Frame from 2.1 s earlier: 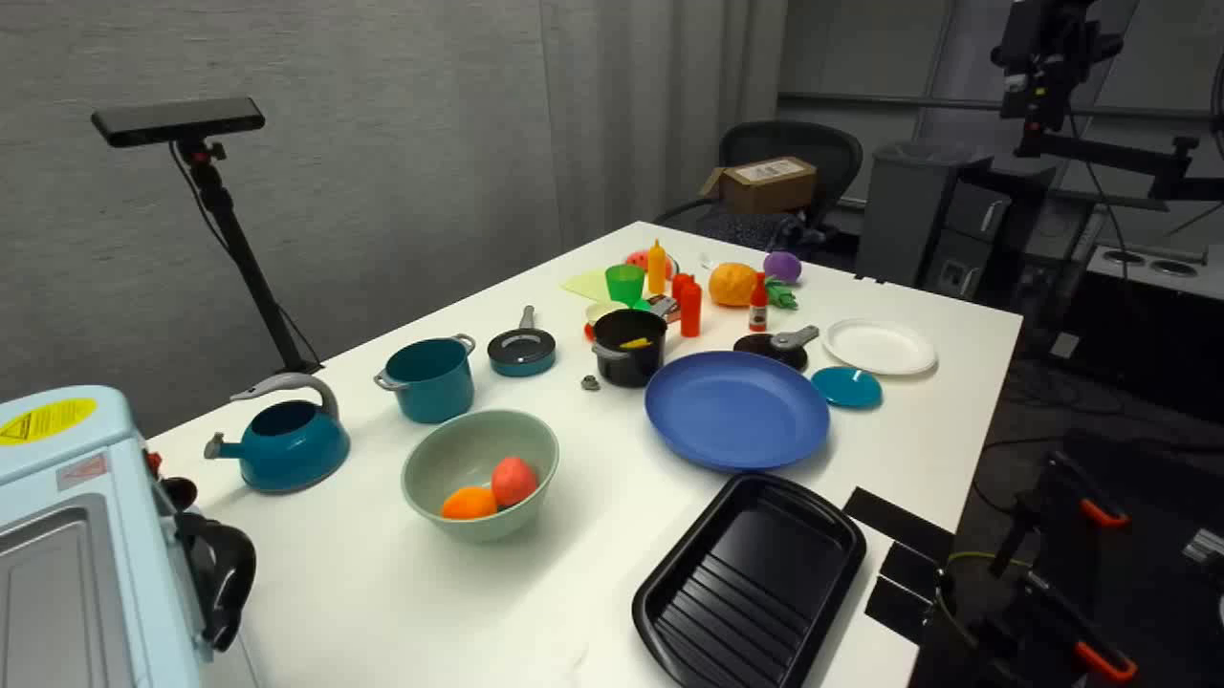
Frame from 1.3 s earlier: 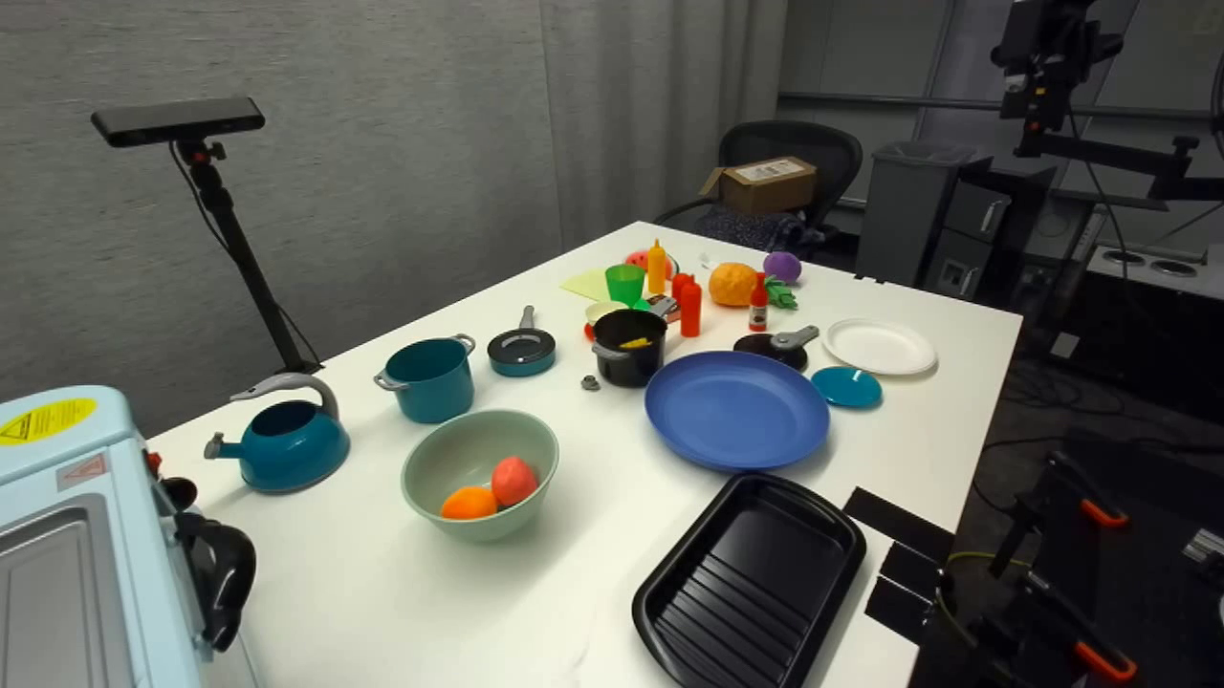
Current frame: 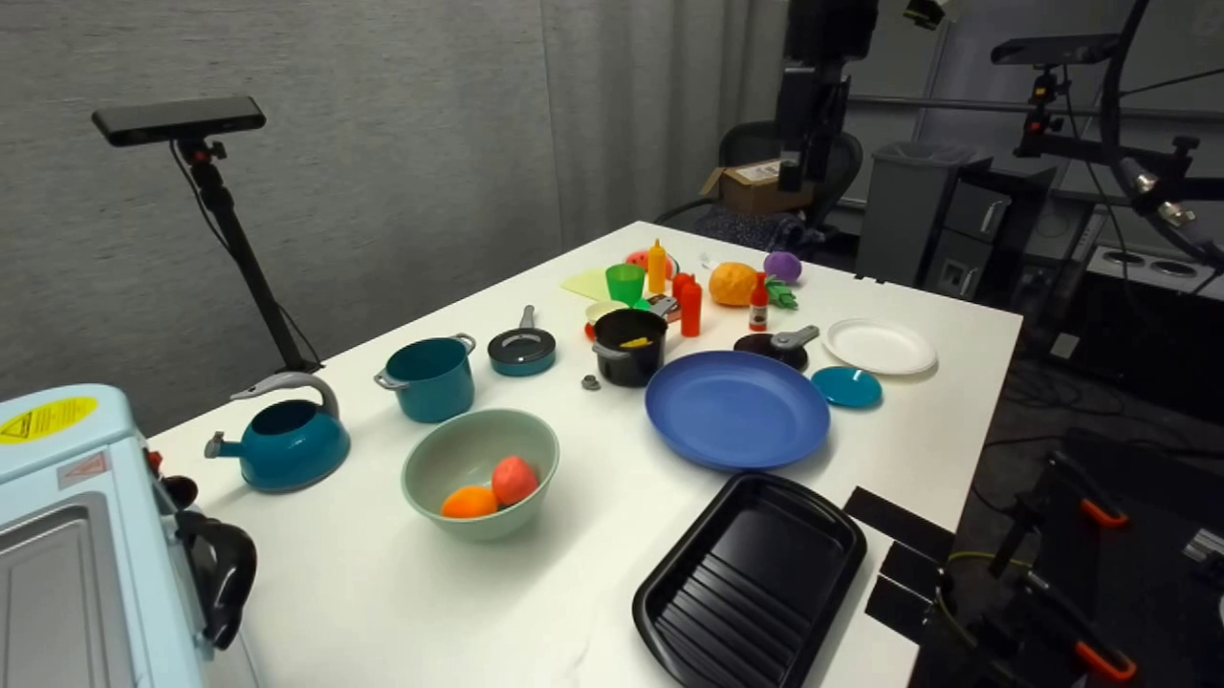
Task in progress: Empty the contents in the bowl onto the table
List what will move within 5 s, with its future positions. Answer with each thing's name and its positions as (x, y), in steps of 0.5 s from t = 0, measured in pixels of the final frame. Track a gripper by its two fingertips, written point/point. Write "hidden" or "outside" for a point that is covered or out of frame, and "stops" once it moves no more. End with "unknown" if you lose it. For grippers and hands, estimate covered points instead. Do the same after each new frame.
gripper: (816, 178)/(792, 189) (796, 187)/(771, 200) (754, 195)/(729, 215) (620, 288)/(598, 333) (552, 354)/(522, 416) (520, 373)/(487, 437) (518, 366)/(485, 430) (516, 396)/(476, 457) (451, 423)/(420, 488) (424, 451)/(398, 522) (475, 482)/(454, 565)

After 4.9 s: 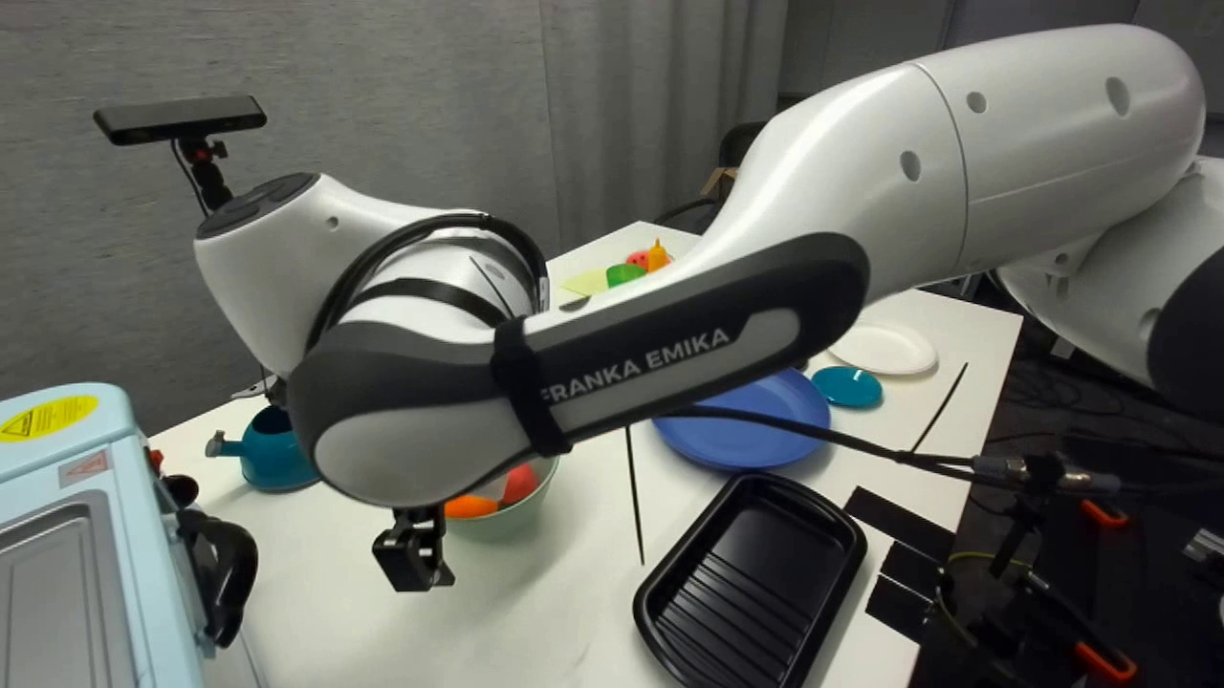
pale green bowl: (480, 474) hidden hidden (474, 404) (489, 354) (511, 341) (516, 333) (543, 304) (569, 275) (600, 262) (633, 280)
toy orange half: (471, 505) hidden hidden (456, 421) (460, 363) (481, 349) (478, 348) hidden hidden hidden hidden
red toy peach: (514, 482) hidden hidden (491, 411) (497, 357) (519, 347) (516, 344) hidden hidden hidden hidden
gripper: (470, 491)/(446, 574) (468, 480)/(459, 530) (464, 497)/(463, 504) (446, 434)/(444, 440) (455, 365)/(451, 369) (468, 352)/(464, 356) (466, 352)/(461, 356) (481, 344)/(476, 349) (518, 262)/(513, 264) (581, 237)/(577, 237) (606, 260)/(603, 259)

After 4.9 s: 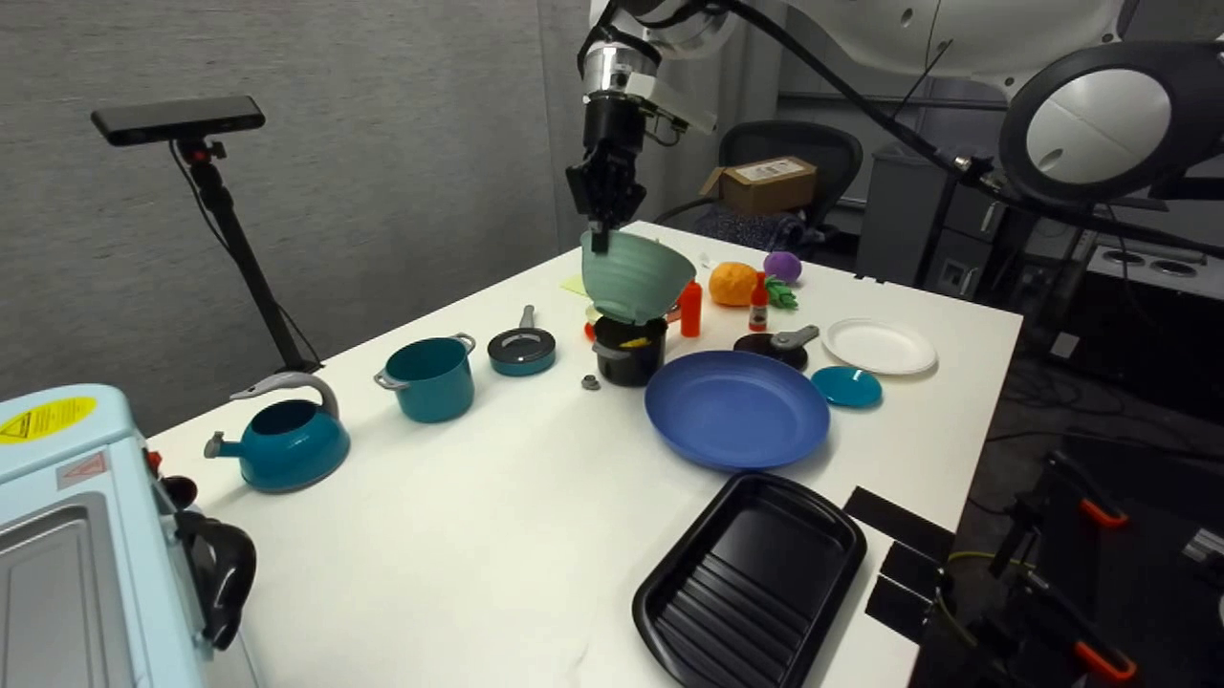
pale green bowl: (635, 277) (620, 297) (596, 312) (598, 262) (557, 308) (522, 337) (497, 348) (560, 292) (613, 256) (599, 267) (559, 295)
gripper: (606, 255)/(603, 255) (597, 269)/(594, 267) (575, 282)/(572, 279) (588, 230)/(586, 227) (545, 275)/(542, 271) (511, 310)/(508, 307) (482, 321)/(479, 318) (534, 270)/(530, 269) (589, 237)/(585, 238) (581, 232)/(577, 234) (528, 294)/(525, 298)

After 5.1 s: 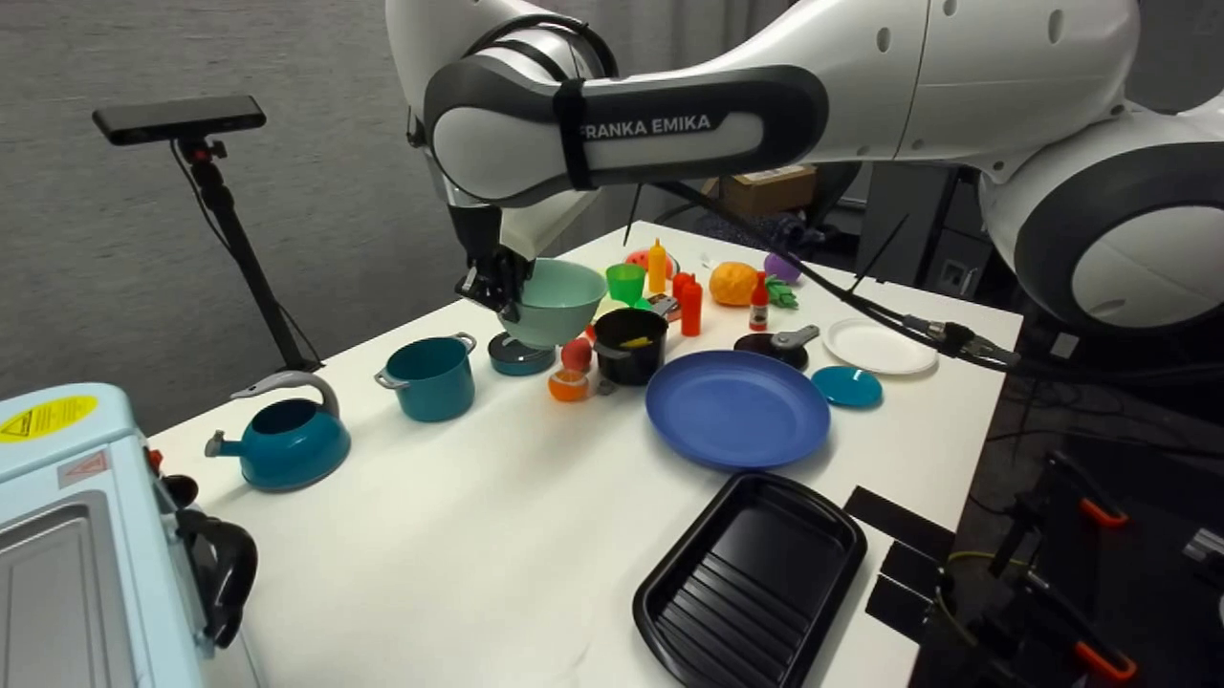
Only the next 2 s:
pale green bowl: (549, 302) (521, 348) (517, 388) (516, 394) (520, 398)
gripper: (519, 312)/(515, 315) (493, 363)/(491, 368) (496, 411)/(494, 416) (497, 412)/(495, 417) (504, 399)/(494, 425)

